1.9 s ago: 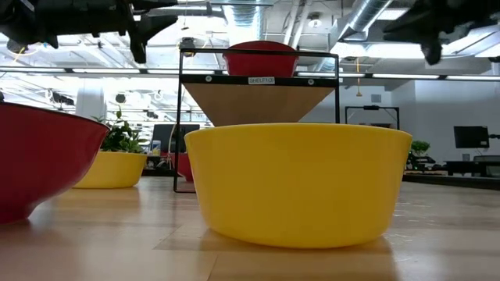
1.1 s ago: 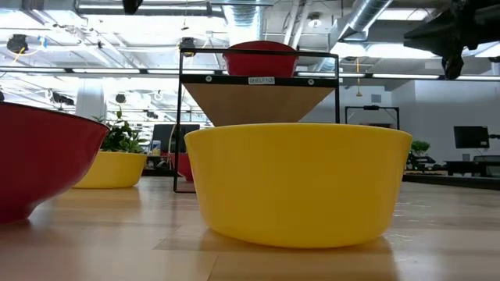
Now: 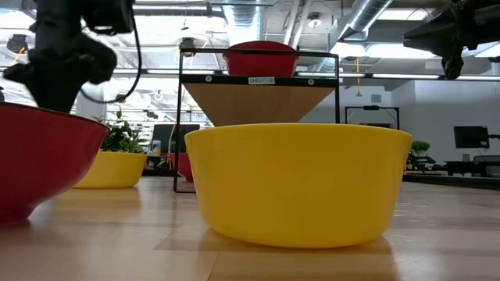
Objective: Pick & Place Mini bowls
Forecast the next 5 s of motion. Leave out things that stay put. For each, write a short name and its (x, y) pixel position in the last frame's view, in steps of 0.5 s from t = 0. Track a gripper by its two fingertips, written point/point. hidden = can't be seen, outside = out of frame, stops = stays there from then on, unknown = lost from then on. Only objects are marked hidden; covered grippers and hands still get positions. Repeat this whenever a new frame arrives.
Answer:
yellow mini bowl: (107, 169) (107, 169) (107, 169) (107, 169) (107, 169) (107, 169) (104, 168) (109, 105) (139, 39) (168, 23) (196, 7)
robot's left gripper: (51, 121)/(62, 119) (54, 145)/(67, 142) (59, 145)/(72, 141) (62, 144)/(75, 140) (59, 157)/(73, 153) (59, 171)/(71, 168) (65, 169)/(65, 169) (100, 126)/(100, 126) (145, 67)/(145, 67) outside (189, 9)/(189, 9)
robot's right gripper: (403, 38)/(402, 44) (403, 40)/(402, 46) (403, 42)/(403, 47) (403, 42)/(403, 47) (403, 42)/(403, 47) (403, 42)/(403, 47) (403, 42)/(403, 47) (403, 42)/(403, 47) (403, 42)/(403, 47) (404, 47)/(403, 52) (404, 48)/(403, 53)

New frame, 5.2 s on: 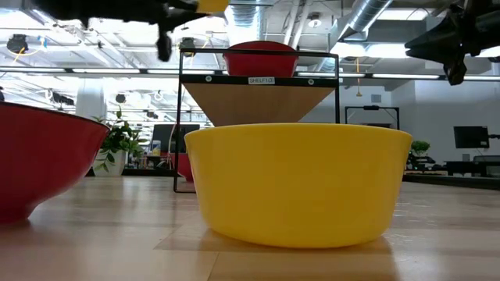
yellow mini bowl: (208, 0) (233, 0) (244, 2) (252, 16) (254, 41) hidden hidden hidden hidden hidden hidden
robot's left gripper: (210, 13)/(210, 13) (229, 15)/(229, 15) (237, 8)/(237, 7) (243, 37)/(243, 37) (235, 64)/(235, 64) (237, 79)/(237, 79) (233, 90)/(233, 90) (231, 92)/(231, 92) stops

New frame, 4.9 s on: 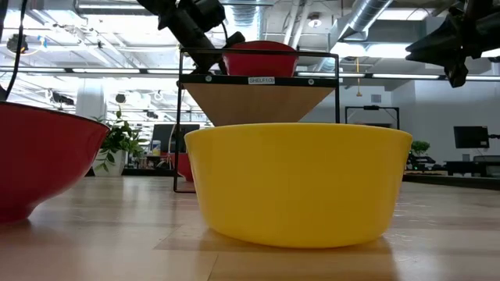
robot's left gripper: (230, 93)/(232, 91) (228, 94)/(234, 90) (227, 91)/(234, 85) (231, 38)/(236, 28) (221, 24)/(225, 15) (182, 47)/(185, 37) (159, 68)/(160, 59) (154, 82)/(155, 72) stops
robot's right gripper: (404, 52)/(404, 57) (404, 52)/(404, 57) (404, 52)/(404, 57) (404, 52)/(404, 57) (404, 35)/(403, 41) outside outside outside outside outside (389, 63)/(401, 76)

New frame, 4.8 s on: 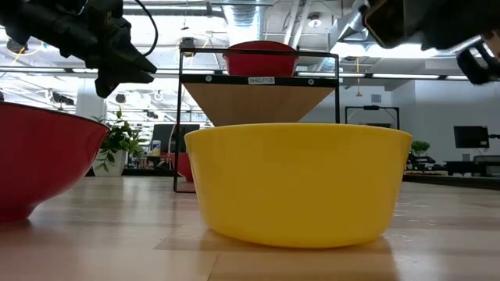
yellow mini bowl: (298, 183) (298, 183) (298, 183) (298, 183) (298, 183) (298, 183) (298, 183) (298, 183) (298, 183) (287, 183) (291, 145)
robot's right gripper: (421, 30)/(432, 45) (366, 89)/(379, 101) (384, 96)/(401, 113) (380, 108)/(397, 125) (367, 114)/(383, 129) (362, 109)/(376, 125) (356, 105)/(377, 128) (352, 110)/(396, 151) (354, 114)/(396, 154) (339, 157)/(385, 198) (364, 166)/(382, 183)

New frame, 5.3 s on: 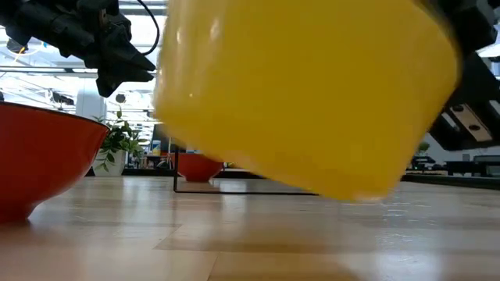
yellow mini bowl: (305, 87) (332, 56) (360, 24) (361, 15) (319, 32) (279, 41) hidden hidden hidden hidden hidden
robot's right gripper: (377, 147)/(379, 149) outside outside (369, 34)/(369, 34) (333, 46)/(333, 46) (295, 54)/(295, 54) (273, 63)/(273, 63) (272, 80)/(272, 80) (274, 82)/(274, 82) (273, 90)/(273, 90) (273, 92)/(273, 92)

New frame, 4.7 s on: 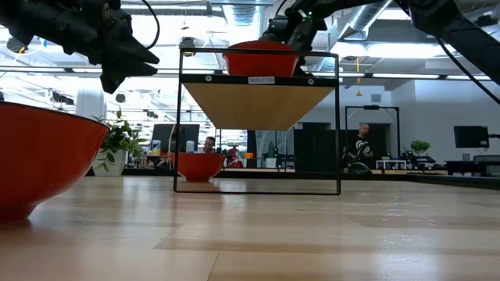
robot's right gripper: (273, 92)/(273, 92) (273, 91)/(274, 92) (266, 81)/(271, 87) (269, 74)/(273, 80) (270, 84)/(272, 87) (278, 64)/(279, 67) (301, 25)/(301, 28) (309, 23)/(309, 27) (326, 46)/(326, 49) (360, 38)/(360, 42) (394, 34)/(393, 39)

